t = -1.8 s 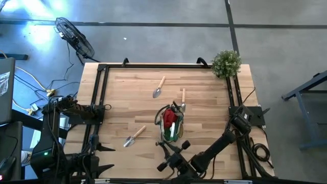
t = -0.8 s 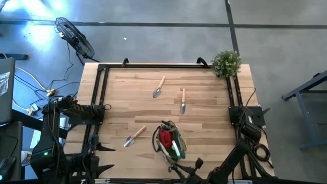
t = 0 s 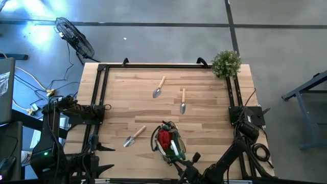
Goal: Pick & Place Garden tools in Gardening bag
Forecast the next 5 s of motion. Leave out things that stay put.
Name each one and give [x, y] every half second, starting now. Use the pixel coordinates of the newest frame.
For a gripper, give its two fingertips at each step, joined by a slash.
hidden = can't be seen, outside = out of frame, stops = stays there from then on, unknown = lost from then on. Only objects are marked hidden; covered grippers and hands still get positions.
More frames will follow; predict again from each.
robot's left gripper: [116, 150]/[115, 164] [116, 150]/[115, 164] [116, 150]/[115, 164] [116, 150]/[115, 164] [116, 153]/[115, 165] [116, 145]/[116, 155] [136, 133]/[136, 143] [139, 129]/[140, 138] [138, 127]/[142, 135] stops
robot's right gripper: [172, 158]/[173, 156] [170, 159]/[172, 156] [165, 160]/[169, 153] [170, 161]/[175, 155] [160, 170]/[163, 162] [164, 173]/[167, 163] [185, 177]/[189, 168] outside/[196, 178] outside/[198, 180] stops

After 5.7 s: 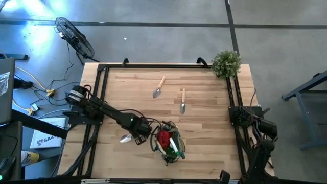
wooden-handled trowel: [132, 136] [134, 144] [137, 152] [141, 152] [146, 148] [150, 144] [155, 138] [159, 134] [161, 132] [157, 138] [152, 145]
robot's left gripper: [136, 132]/[137, 133] [135, 137]/[135, 139] [139, 148]/[139, 151] [146, 163]/[146, 166] [146, 175]/[144, 178] [153, 144]/[154, 146] [159, 137]/[159, 139] [161, 133]/[162, 135] [164, 131]/[164, 133] [158, 138]/[159, 140] [154, 144]/[154, 147]
robot's right gripper: outside/[199, 181] outside/[199, 181] outside outside outside outside outside outside outside outside outside

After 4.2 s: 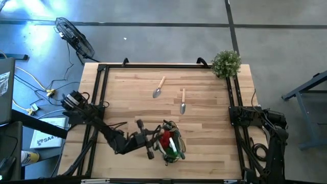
wooden-handled trowel: [160, 133] [155, 141] [153, 143] [156, 139] [158, 139] [158, 142] stops
robot's left gripper: [163, 132]/[164, 134] [152, 144]/[153, 146] [157, 139]/[158, 141] [157, 136]/[158, 139] [161, 136]/[162, 138] [162, 139]/[163, 141] [159, 141]/[160, 143] [159, 140]/[160, 142] [163, 138]/[164, 140] [164, 141]/[165, 143] [164, 142]/[166, 148]
robot's right gripper: outside outside outside/[211, 181] stops

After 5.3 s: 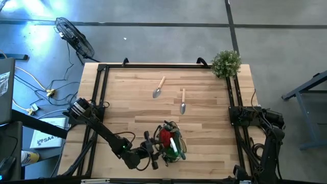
robot's left gripper: [166, 142]/[168, 149] [165, 139]/[169, 145] [152, 143]/[157, 149] [146, 111]/[152, 118] [138, 136]/[142, 144] [136, 158]/[137, 166] [140, 164]/[142, 171] [146, 174]/[148, 181] [147, 176]/[149, 183] [148, 180]/outside [147, 183]/outside
robot's right gripper: outside/[211, 181] outside/[210, 183] outside/[214, 183] outside [198, 156]/[201, 149] [182, 96]/[186, 92] [180, 66]/[184, 66] [171, 72]/[175, 71] [185, 78]/[189, 78] [182, 88]/[186, 87] [190, 90]/[194, 90]

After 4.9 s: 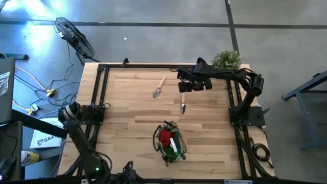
robot's left gripper: [147, 183]/outside [147, 182]/outside [147, 182]/outside [150, 168]/[150, 177] [152, 136]/[154, 144] [140, 96]/[143, 103] [135, 83]/[139, 88] [131, 86]/[134, 92] [131, 86]/[133, 92] [132, 88]/[134, 93] [134, 88]/[137, 94]
robot's right gripper: [191, 91]/[195, 90] [185, 92]/[189, 92] [184, 95]/[188, 95] [188, 93]/[191, 90] [188, 96]/[192, 95] [184, 95]/[188, 94] [180, 93]/[184, 92] [181, 92]/[185, 92] [183, 95]/[187, 95] stops

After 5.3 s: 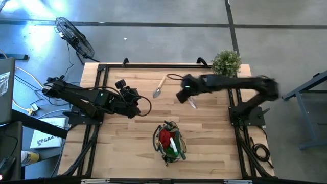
narrow wooden-handled trowel: [189, 98] [204, 118] [211, 125] [210, 128] [206, 131] [197, 129] [190, 129] [184, 129] [180, 128] [177, 127] [174, 126]
robot's left gripper: [137, 89]/[140, 95] [149, 90]/[153, 96] [167, 97]/[170, 102] [169, 98]/[172, 103] [168, 95]/[171, 100] [167, 94]/[171, 100] [166, 94]/[170, 100] [168, 98]/[171, 104] [166, 98]/[169, 103] [166, 98]/[169, 104] [167, 102]/[170, 107]
robot's right gripper: [183, 91]/[184, 90] [204, 118]/[204, 117] [207, 123]/[208, 121] [209, 135]/[208, 133] [204, 135]/[203, 133] [197, 132]/[195, 130] [188, 133]/[186, 132] [183, 130]/[182, 129] [179, 132]/[177, 130] [173, 129]/[172, 127] [172, 129]/[171, 127]

